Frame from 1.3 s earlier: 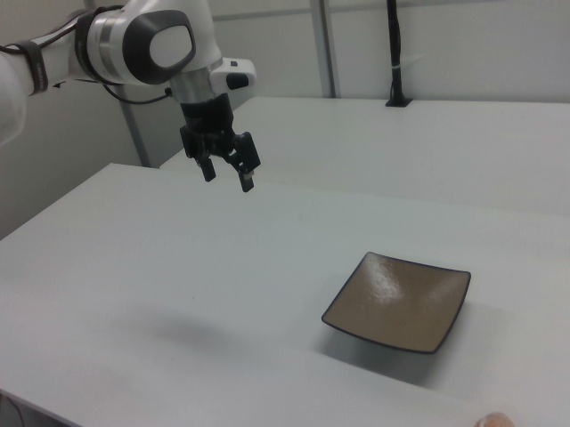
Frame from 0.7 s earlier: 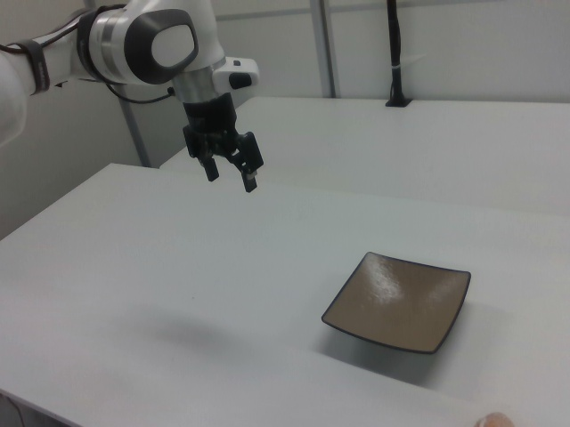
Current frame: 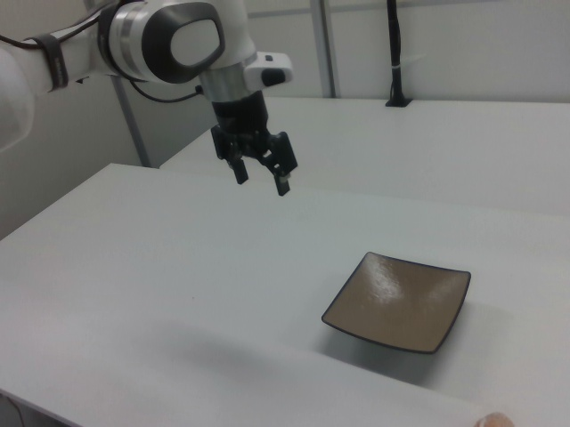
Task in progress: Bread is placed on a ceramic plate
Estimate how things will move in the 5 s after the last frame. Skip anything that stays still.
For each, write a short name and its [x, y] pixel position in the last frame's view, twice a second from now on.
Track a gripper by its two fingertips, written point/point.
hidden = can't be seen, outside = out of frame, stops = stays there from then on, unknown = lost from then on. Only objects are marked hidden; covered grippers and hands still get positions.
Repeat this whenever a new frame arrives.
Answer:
oval bread piece: [494, 425] [494, 425] [494, 425] [494, 425] [494, 425] [494, 425] [494, 425] [497, 423] [481, 376] [459, 317] [423, 307]
gripper: [285, 193]/[247, 183] [338, 217]/[290, 213] [416, 270]/[358, 267] [476, 337]/[415, 334] [512, 402]/[445, 396] outside outside outside [524, 387]/[491, 384] [478, 311]/[452, 303] [422, 282]/[401, 273]

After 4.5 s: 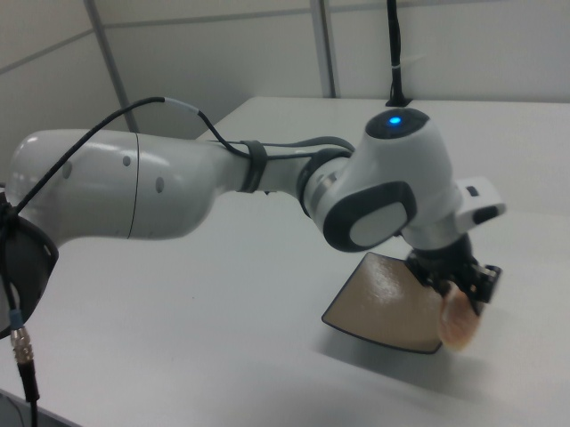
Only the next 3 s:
oval bread piece: [460, 318] [424, 307] [402, 302] [400, 304] stops
gripper: [481, 312]/[454, 305] [423, 282]/[402, 273] [424, 292]/[384, 274] [423, 284]/[384, 265] [382, 253]/[341, 235] [287, 208]/[249, 196] [241, 202]/[205, 194]

